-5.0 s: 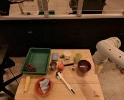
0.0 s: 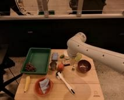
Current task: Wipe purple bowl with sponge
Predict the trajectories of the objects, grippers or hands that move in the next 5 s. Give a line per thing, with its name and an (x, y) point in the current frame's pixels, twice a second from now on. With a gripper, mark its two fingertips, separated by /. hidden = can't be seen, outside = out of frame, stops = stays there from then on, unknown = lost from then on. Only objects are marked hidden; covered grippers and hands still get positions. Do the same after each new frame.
robot's right gripper: (71, 65)/(67, 52) (69, 63)/(66, 51) (68, 63)/(65, 51) (66, 62)/(64, 50) (65, 62)/(63, 50) (63, 62)/(61, 51) (62, 62)/(60, 52) (62, 63)/(60, 53) (62, 64)/(60, 53) (62, 63)/(60, 52) (61, 62)/(59, 51)

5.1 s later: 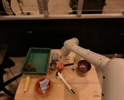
robot's right gripper: (61, 62)/(59, 51) (61, 61)/(59, 50) (60, 61)/(59, 50) (58, 61)/(57, 51) (59, 62)/(57, 52) stops

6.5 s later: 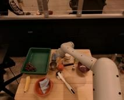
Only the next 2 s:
robot's right gripper: (56, 62)/(55, 51) (55, 62)/(54, 52) (54, 62)/(54, 52) (54, 62)/(54, 52) (54, 60)/(54, 54)

